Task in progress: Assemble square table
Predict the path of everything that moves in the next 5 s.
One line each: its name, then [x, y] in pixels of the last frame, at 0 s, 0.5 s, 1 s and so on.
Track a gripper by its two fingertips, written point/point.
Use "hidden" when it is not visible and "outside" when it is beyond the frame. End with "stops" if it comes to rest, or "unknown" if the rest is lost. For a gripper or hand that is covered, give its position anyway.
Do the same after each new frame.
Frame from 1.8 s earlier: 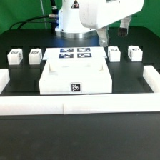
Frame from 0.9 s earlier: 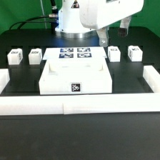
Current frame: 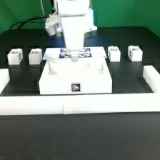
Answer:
white square tabletop: [76, 76] [76, 76] [75, 76] [74, 76] [80, 77] [102, 81] [116, 83] [118, 84] stops
gripper: [74, 62]/[73, 53] [76, 70]/[76, 61] [76, 66]/[76, 64] [76, 66]/[76, 65] [76, 66]/[76, 65] [99, 71]/[99, 71] [112, 73]/[112, 73] [112, 76]/[110, 70] [113, 78]/[109, 69] [115, 73]/[113, 64] [128, 54]/[134, 47]

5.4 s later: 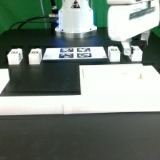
white table leg with tags: [135, 54] [135, 54] [135, 54] [135, 54] [135, 54] [135, 54] [136, 53] [137, 53] [136, 38] [138, 15] [144, 13]
gripper: [130, 53]/[144, 47] [130, 51]/[151, 47] [126, 52]/[149, 49] [130, 50]/[152, 49] [128, 48]/[149, 49] [129, 51]/[149, 51] [129, 52]/[145, 53] [133, 52]/[141, 52] [132, 37]/[141, 37] [131, 18]/[141, 17] [135, 13]/[148, 11]

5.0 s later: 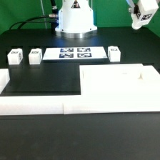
white table leg with tags: [144, 13] [147, 32] [153, 40] [151, 48] [148, 59] [149, 65] [150, 69] [150, 70] [149, 71] stops
gripper: [135, 13]/[148, 11] [139, 32]/[152, 30] [147, 38]/[159, 36] [147, 47]/outside [141, 57]/[153, 56] [143, 64]/[156, 62] [142, 68]/[155, 66] [141, 70]/[154, 68] [133, 71]/outside [132, 71]/outside [130, 64]/[159, 59]

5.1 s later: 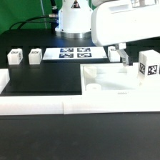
gripper: [132, 65]/outside [137, 68]/outside [145, 67]/[159, 64] [143, 66]/[158, 67] [146, 66]/[158, 69] [151, 66]/[155, 71] [145, 64]/outside [139, 67]/outside [140, 68]/outside [144, 68]/[156, 70] [150, 67]/[155, 71]

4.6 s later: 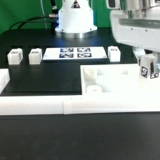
gripper: [146, 67]/[155, 71] [149, 67]/[156, 71] [141, 67]/outside [133, 70]/outside [143, 70]/[158, 70] [144, 69]/[155, 72] [146, 69]/[153, 73] [137, 69]/outside [133, 72]/outside [141, 72]/[157, 71] [143, 70]/[156, 72]

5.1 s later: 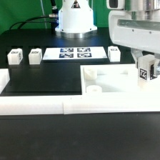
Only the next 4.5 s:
gripper: [144, 69]/[155, 72] [149, 70]/[152, 74] [141, 69]/outside [137, 71]/outside [140, 72]/outside [144, 72]/[158, 73] [151, 72]/[157, 76] [152, 70]/[157, 80] [142, 70]/outside [134, 72]/outside

